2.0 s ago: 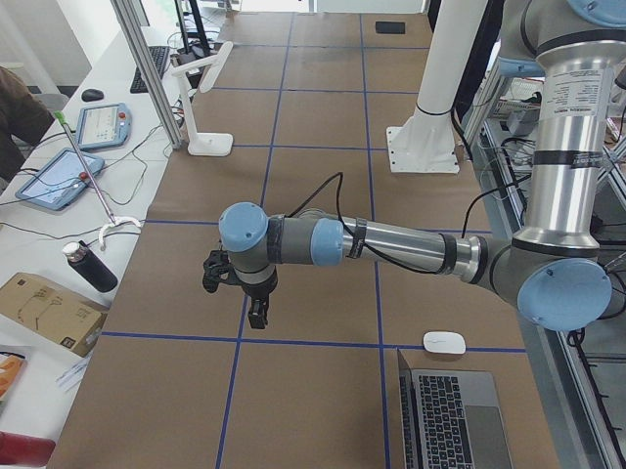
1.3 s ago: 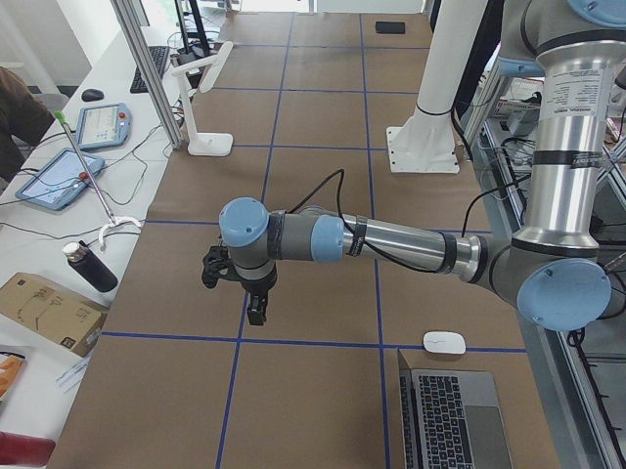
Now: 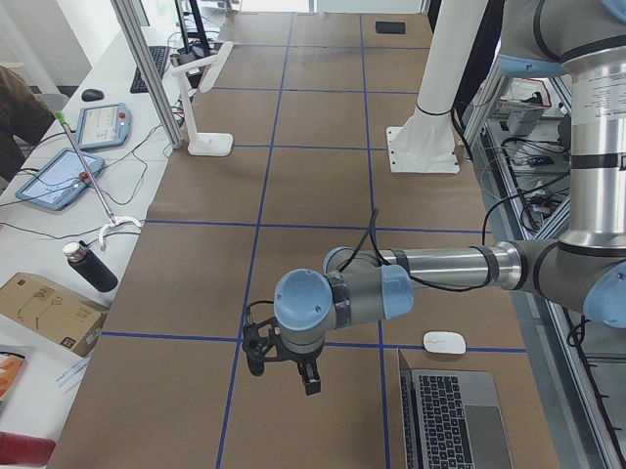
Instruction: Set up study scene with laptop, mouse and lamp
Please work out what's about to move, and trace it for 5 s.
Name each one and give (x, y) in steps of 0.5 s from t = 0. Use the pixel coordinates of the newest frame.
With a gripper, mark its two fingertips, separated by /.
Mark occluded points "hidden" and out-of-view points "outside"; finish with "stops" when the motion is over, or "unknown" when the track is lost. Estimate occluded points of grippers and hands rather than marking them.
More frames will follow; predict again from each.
grey open laptop: (452, 420) (452, 420) (452, 420) (452, 420) (452, 420) (452, 420) (452, 420) (452, 420) (452, 420) (452, 420) (428, 416)
robot's left gripper: (309, 383)/(299, 342) (354, 413)/(336, 370) (375, 434)/(351, 390) (396, 435)/(361, 400) (407, 418)/(365, 397) (417, 412)/(376, 398) (429, 417)/(389, 407) (425, 417)/(386, 409) (418, 425)/(394, 418) (411, 428)/(401, 425) (404, 426)/(399, 424)

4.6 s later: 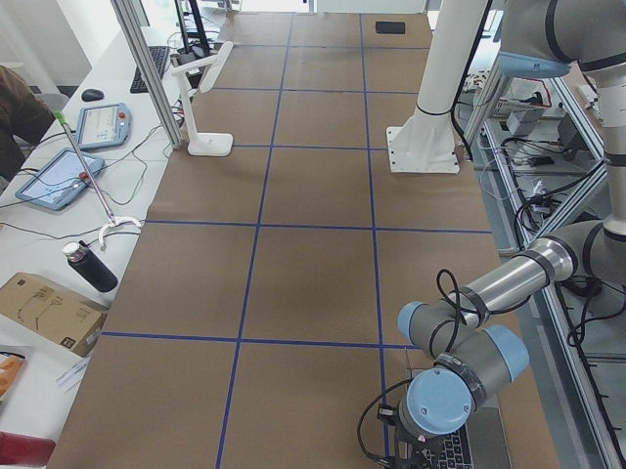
grey open laptop: (452, 420) (425, 416) (398, 412) (370, 405) (336, 352) (302, 298) (298, 232) (295, 199) (288, 181) (279, 165) (274, 155)
robot's left gripper: (409, 428)/(402, 425) (403, 425)/(398, 424) (379, 408)/(377, 407) (340, 378)/(338, 377) (300, 326)/(298, 326) (274, 258)/(272, 258) (268, 192)/(266, 192) (268, 156)/(266, 156) (262, 137)/(260, 137) (255, 124)/(253, 123) (253, 118)/(252, 117)

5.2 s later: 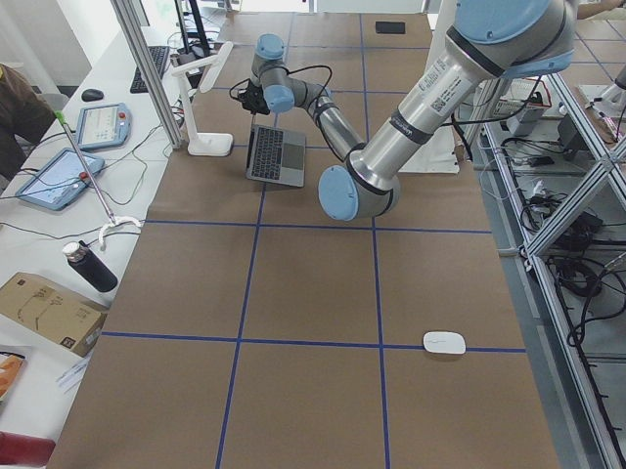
robot's left gripper: (254, 114)/(253, 114) (254, 116)/(252, 115) (263, 117)/(246, 111) (281, 121)/(257, 111) (294, 141)/(272, 128) (296, 168)/(276, 151) (289, 206)/(276, 185) (274, 257)/(272, 231) (267, 329)/(273, 296) (274, 367)/(282, 330) (274, 368)/(283, 331)
robot's right gripper: (305, 4)/outside (305, 4)/outside (305, 4)/outside (305, 4)/outside (306, 4)/outside (306, 4)/outside (306, 4)/outside (307, 5)/outside (314, 5)/outside (330, 9)/(329, 1) (352, 13)/(350, 5)

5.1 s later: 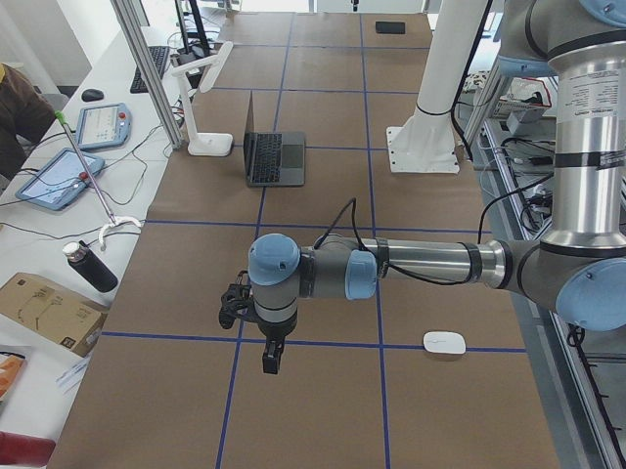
robot's left gripper: (275, 368)/(283, 330) (282, 367)/(289, 330) (282, 366)/(290, 329) (282, 366)/(290, 328) (283, 367)/(291, 330) (284, 369)/(291, 331) (285, 370)/(292, 332) (294, 375)/(300, 337) stops
robot's right gripper: (356, 14)/(354, 6) (365, 16)/(361, 10) (363, 11)/(363, 7) outside outside outside outside (358, 8)/(373, 1) (365, 15)/(379, 7) (372, 19)/(385, 11) (375, 22)/(386, 13)

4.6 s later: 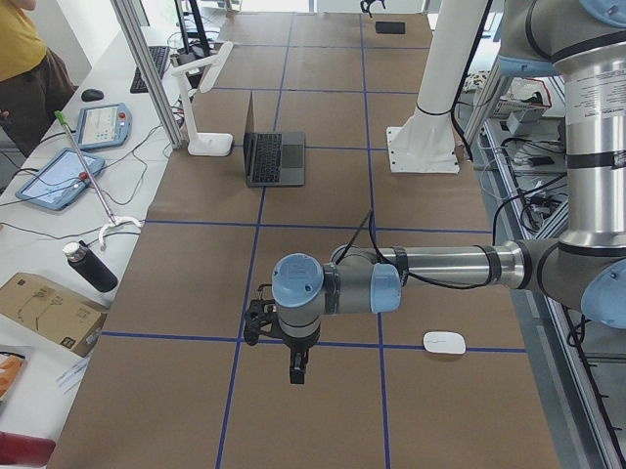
black mouse pad: (390, 27) (390, 27) (390, 27) (390, 27) (390, 27) (390, 27) (390, 27) (390, 27) (384, 27) (377, 27) (368, 26)
robot's left gripper: (300, 376)/(304, 337) (299, 375)/(303, 337) (303, 374)/(307, 335) (304, 372)/(308, 333) (312, 370)/(315, 332) (317, 370)/(320, 331) stops
robot's right gripper: (373, 20)/(385, 12) (374, 22)/(386, 13) (371, 22)/(382, 13) (373, 23)/(383, 15) (376, 25)/(386, 17) (377, 25)/(386, 18) (377, 25)/(386, 19) (378, 25)/(385, 20) (380, 23)/(380, 23) (375, 23)/(375, 23) (363, 15)/(363, 15)

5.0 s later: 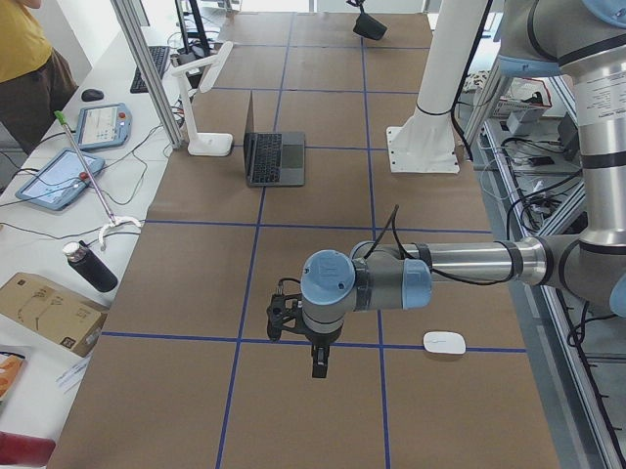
black mouse pad: (370, 26) (348, 25) (327, 24) (314, 36) (308, 57) (306, 76) (309, 95) (307, 99) (305, 101) stops
robot's right gripper: (365, 15)/(365, 15) (347, 7)/(347, 7) (330, 6)/(330, 6) (309, 15)/(309, 14) (300, 35)/(300, 35) (312, 62)/(312, 62) (309, 79)/(309, 79) (299, 88)/(299, 88) (291, 89)/(292, 89) (289, 88)/(289, 88) (285, 91)/(289, 90)

